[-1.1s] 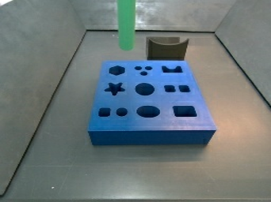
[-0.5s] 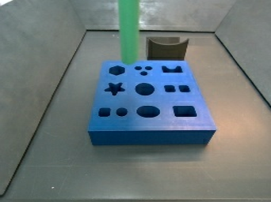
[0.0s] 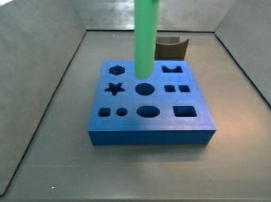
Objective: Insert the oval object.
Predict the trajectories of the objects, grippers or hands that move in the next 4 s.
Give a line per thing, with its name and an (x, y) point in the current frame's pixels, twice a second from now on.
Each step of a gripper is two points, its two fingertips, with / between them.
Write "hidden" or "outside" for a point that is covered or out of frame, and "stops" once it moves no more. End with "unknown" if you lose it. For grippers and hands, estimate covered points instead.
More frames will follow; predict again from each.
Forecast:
green oval peg: (145, 33) (142, 50) (141, 65) (150, 72) (157, 77) (152, 77) (149, 82) (146, 97) (144, 104)
gripper: outside (151, 27)/(131, 19) (144, 54)/(134, 43) (151, 61)/(148, 49) (158, 66)/(157, 53) (150, 65)/(152, 52) (146, 70)/(148, 58) (143, 84)/(146, 71) (142, 91)/(145, 78)

